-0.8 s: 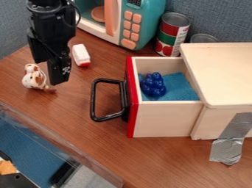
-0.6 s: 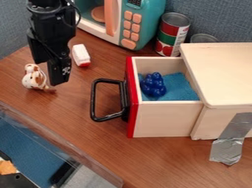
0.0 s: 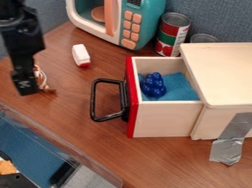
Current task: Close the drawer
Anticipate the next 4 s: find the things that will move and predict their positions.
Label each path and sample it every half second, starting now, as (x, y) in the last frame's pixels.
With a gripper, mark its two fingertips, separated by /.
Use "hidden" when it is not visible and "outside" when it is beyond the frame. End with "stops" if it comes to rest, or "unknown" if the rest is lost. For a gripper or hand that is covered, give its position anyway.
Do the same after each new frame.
wooden drawer with red front and black handle: (161, 96) (162, 96) (168, 96) (174, 96) (180, 96) (203, 96) (218, 96) stops
black robot gripper: (29, 93)/(26, 84) (38, 102)/(35, 92) (59, 108)/(57, 98) (81, 114)/(79, 104) (102, 119)/(101, 110) (126, 117)/(125, 107) (133, 112)/(133, 103) (116, 104)/(116, 95) (100, 96)/(100, 86)

